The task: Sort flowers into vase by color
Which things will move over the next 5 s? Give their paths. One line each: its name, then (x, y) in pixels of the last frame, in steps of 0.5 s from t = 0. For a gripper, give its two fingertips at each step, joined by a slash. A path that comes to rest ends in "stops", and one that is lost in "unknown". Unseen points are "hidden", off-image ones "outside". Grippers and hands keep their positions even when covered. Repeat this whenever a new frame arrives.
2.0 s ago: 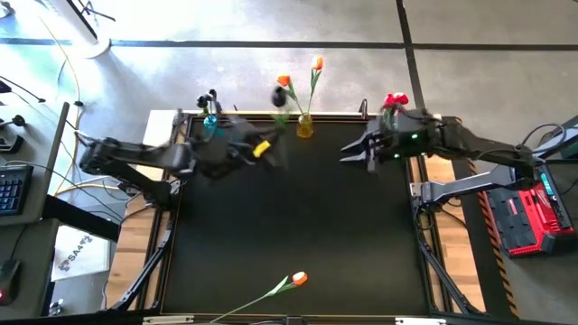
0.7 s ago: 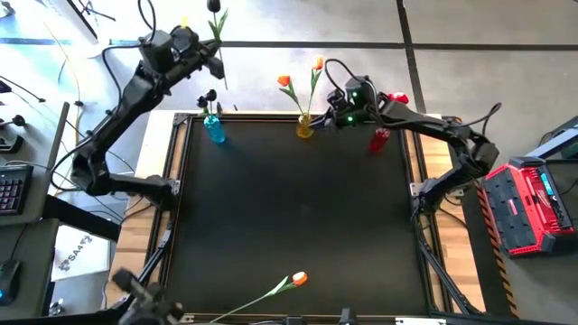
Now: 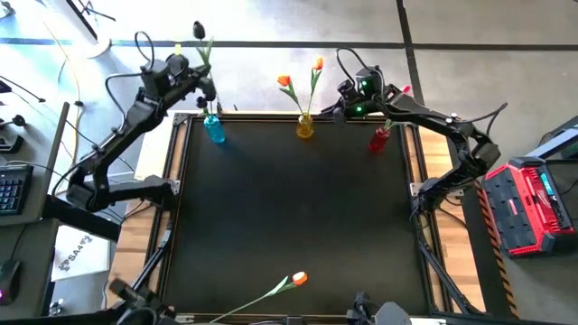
black tulip: (205, 57) (194, 67) (201, 73) (201, 72) (202, 72) (202, 71) (203, 71) (203, 71) (202, 73) (206, 86) (212, 98)
robot's left gripper: (208, 66)/(208, 66) (197, 74)/(197, 74) (204, 86)/(204, 86) (208, 84)/(213, 87) (201, 80)/(208, 83) (192, 72)/(199, 74) (192, 64)/(204, 65) (202, 60)/(213, 61) (203, 57)/(204, 57) (205, 72)/(205, 72) (213, 86)/(217, 87)

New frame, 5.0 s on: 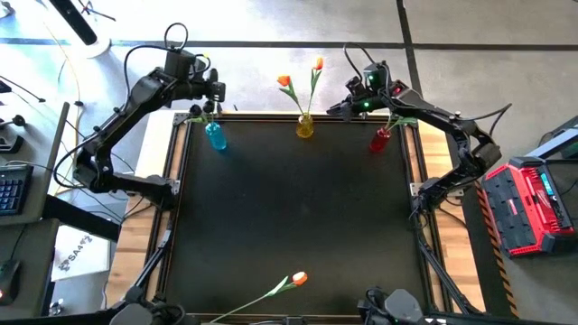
robot's left gripper: (213, 86)/(217, 87) (201, 84)/(208, 85) (196, 82)/(203, 84) (215, 72)/(220, 77) (250, 82)/(254, 89) (277, 122)/(281, 130) (280, 175)/(283, 183) (283, 224)/(286, 232) (268, 250)/(272, 259) (262, 276)/(265, 284) (262, 286)/(265, 294)
robot's right gripper: (327, 111)/(330, 109) (327, 111)/(330, 109) (327, 111)/(330, 109) (327, 111)/(329, 108) (327, 112)/(329, 110) (336, 118)/(338, 111) (353, 103)/(356, 95) (363, 135)/(365, 127) (360, 175)/(360, 166) (347, 202)/(348, 194) (347, 215)/(348, 206)

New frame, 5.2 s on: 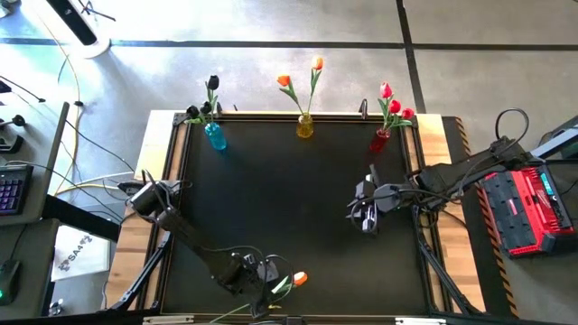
orange tulip: (271, 292) (271, 292) (271, 292) (279, 283) (300, 215) (307, 149) (304, 110) (311, 79) (311, 85) (311, 90) (312, 98)
robot's left gripper: (263, 287)/(265, 296) (268, 294)/(271, 302) (265, 292)/(266, 297) (274, 285)/(274, 285) (296, 222)/(296, 222) (304, 153)/(304, 153) (296, 118)/(296, 118) (304, 89)/(304, 89) (304, 90)/(304, 90) (304, 93)/(304, 93) (306, 102)/(307, 107)
robot's right gripper: (347, 215)/(348, 206) (348, 215)/(349, 206) (349, 214)/(350, 205) (347, 214)/(349, 206) (343, 185)/(344, 176) (328, 141)/(333, 131) (348, 89)/(354, 81) (321, 86)/(328, 78) (308, 81)/(311, 75) (310, 81)/(310, 81) (311, 96)/(312, 96)

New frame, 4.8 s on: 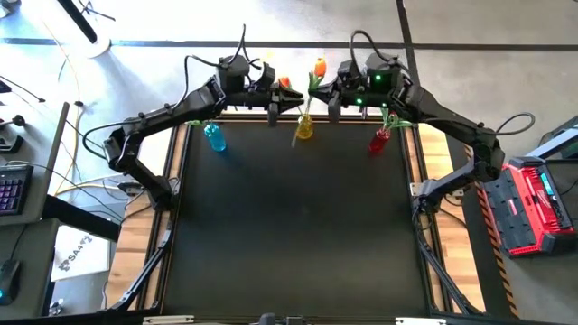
orange tulip: (312, 93) (313, 105) (314, 117) (314, 123) (315, 120) (312, 99) (304, 85) (302, 90) (304, 95) (304, 99) (302, 104)
robot's left gripper: (302, 96)/(303, 101) (314, 114)/(314, 120) (319, 128)/(319, 133) (320, 132)/(319, 134) (319, 130)/(319, 132) (314, 103)/(314, 103) (304, 85)/(304, 85) (306, 86)/(306, 86) (309, 93)/(309, 93) (306, 97)/(308, 100) (310, 94)/(314, 101)
robot's right gripper: (312, 89)/(312, 89) (312, 107)/(312, 107) (313, 118)/(313, 118) (314, 123)/(314, 123) (314, 121)/(314, 121) (326, 97)/(329, 91) (339, 91)/(343, 84) (344, 85)/(348, 78) stops

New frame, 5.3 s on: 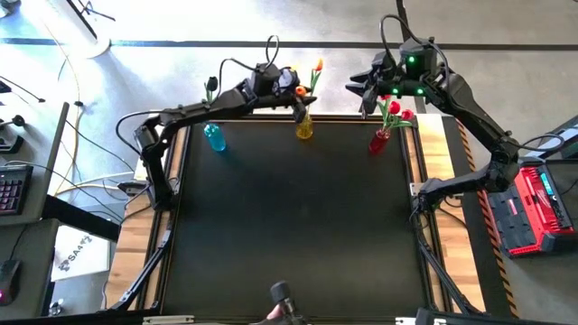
robot's left gripper: (311, 91)/(315, 98) (306, 89)/(311, 96) (293, 55)/(297, 61) (253, 72)/(253, 72) (231, 141)/(231, 141) (239, 175)/(239, 175) (252, 171)/(252, 171) (253, 170)/(253, 170) (247, 171)/(247, 171) (232, 170)/(232, 170) (229, 171)/(229, 171)
robot's right gripper: (348, 85)/(351, 79) (350, 86)/(354, 79) (331, 88)/(333, 83) (352, 78)/(352, 78) (358, 121)/(358, 121) (360, 134)/(360, 134) (373, 142)/(373, 142) (380, 153)/(380, 153) (377, 159)/(377, 159) (378, 158)/(378, 158) (372, 160)/(372, 160)

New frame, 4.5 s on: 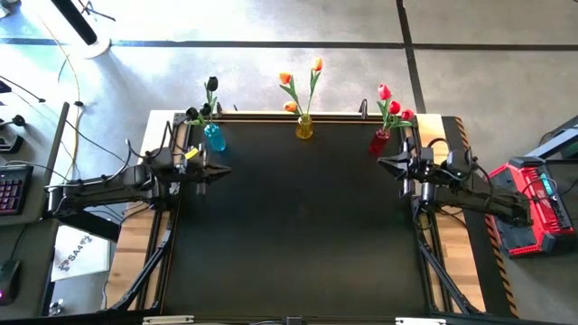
robot's right gripper: (378, 158)/(378, 158) (372, 160)/(372, 160) (371, 169)/(371, 169) (366, 172)/(366, 172) (367, 169)/(367, 169) (367, 168)/(367, 168) (367, 172)/(367, 172) (366, 176)/(366, 176) stops

